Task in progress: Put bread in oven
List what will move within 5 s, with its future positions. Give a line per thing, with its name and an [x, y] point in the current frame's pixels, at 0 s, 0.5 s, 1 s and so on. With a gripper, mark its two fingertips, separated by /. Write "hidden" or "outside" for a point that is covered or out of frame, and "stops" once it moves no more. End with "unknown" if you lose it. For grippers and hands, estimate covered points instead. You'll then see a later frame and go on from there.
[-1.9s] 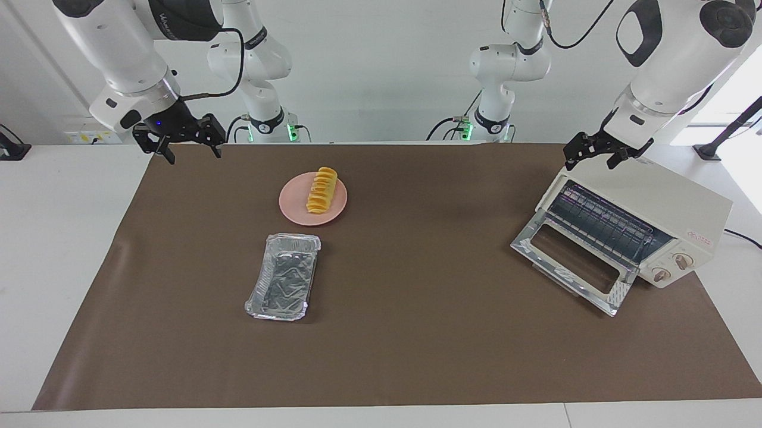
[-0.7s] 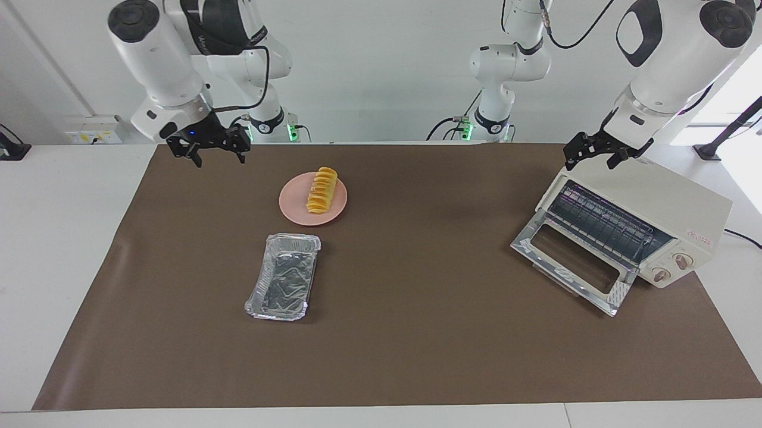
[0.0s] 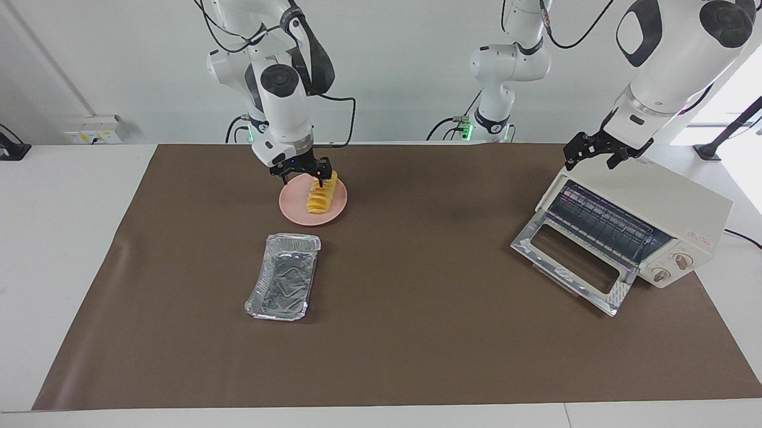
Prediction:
yellow ridged bread: [323, 190] [323, 190] [323, 190] [324, 191] [326, 191] [317, 189] [293, 213] [282, 251] [276, 272] [280, 284] [284, 288]
robot's right gripper: [287, 182]/[319, 185] [299, 195]/[329, 197] [299, 198]/[329, 200] [310, 202]/[330, 203] [319, 204]/[323, 204] [308, 198]/[312, 198] [285, 226]/[289, 226] [277, 266]/[281, 266] [268, 288]/[272, 288] [273, 299]/[277, 299] [275, 300]/[286, 299]

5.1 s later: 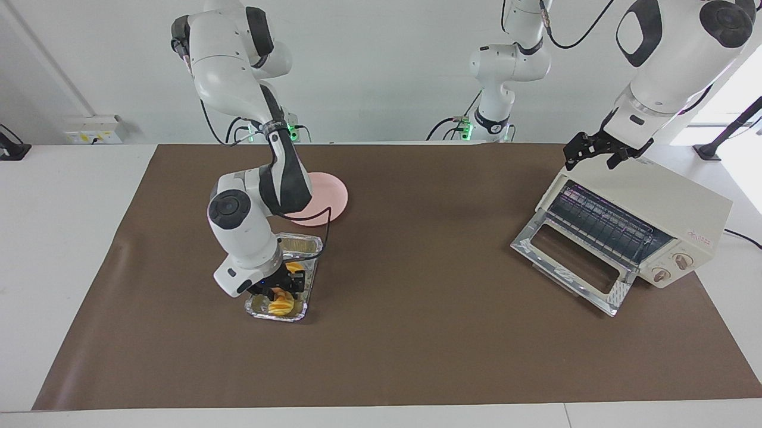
yellow ridged bread: [286, 289] [286, 289] [286, 289] [286, 289] [288, 286] [307, 278] [365, 255] [429, 244] [440, 251] stops
aluminium foil tray: [285, 277] [285, 277] [285, 277] [285, 277] [286, 275] [307, 266] [365, 244] [432, 235] [442, 241] stops
robot's right gripper: [273, 298]/[293, 297] [258, 277]/[295, 276] [240, 274]/[276, 270] [249, 272]/[275, 269] [262, 271]/[263, 271] [269, 264]/[270, 264] [341, 230]/[342, 230] [411, 223]/[412, 223] [414, 237]/[415, 237] [415, 238]/[417, 238] [388, 239]/[415, 236]

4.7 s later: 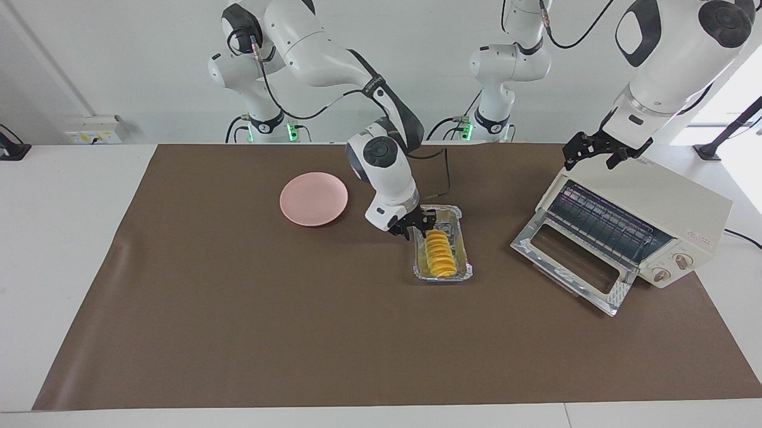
yellow ridged bread: [439, 253] [439, 253] [439, 253] [439, 253] [439, 253] [439, 253] [443, 255] [486, 260] [565, 262] [608, 250] [612, 240]
aluminium foil tray: [441, 244] [441, 244] [441, 244] [441, 244] [441, 244] [440, 244] [444, 245] [482, 249] [555, 250] [598, 242] [605, 233]
robot's left gripper: [571, 167]/[610, 165] [563, 166]/[603, 165] [520, 175]/[558, 177] [429, 225]/[465, 224] [393, 232]/[425, 230] [399, 242]/[420, 241] [415, 247]/[416, 247] [453, 249]/[453, 249] [538, 255]/[538, 255] [584, 251]/[584, 251] [596, 241]/[597, 240]
robot's right gripper: [408, 239]/[423, 236] [336, 223]/[371, 220] [238, 181]/[277, 175] [176, 172]/[219, 163] [168, 169]/[211, 161] [168, 154]/[211, 146] stops

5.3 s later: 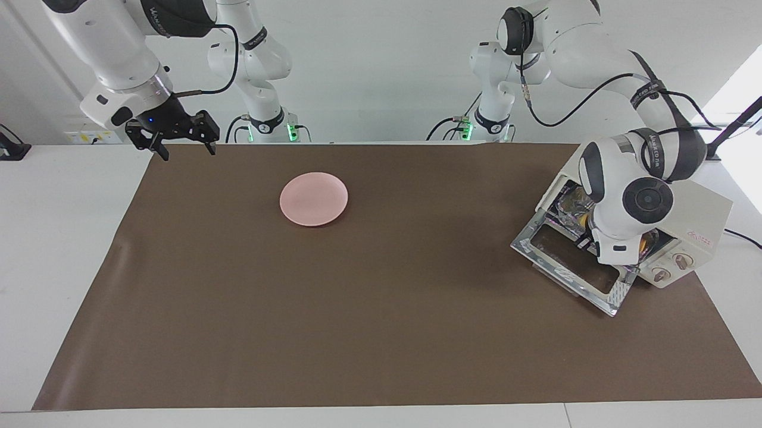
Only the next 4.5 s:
robot's left gripper: [591, 235]/[592, 235] [589, 229]/[590, 229] [589, 230]/[590, 230] [586, 247]/[604, 232] [598, 235]/[634, 217] [592, 165]/[632, 160] [575, 142]/[616, 140] [576, 151]/[616, 150] [571, 155]/[611, 154] [566, 155]/[606, 155]

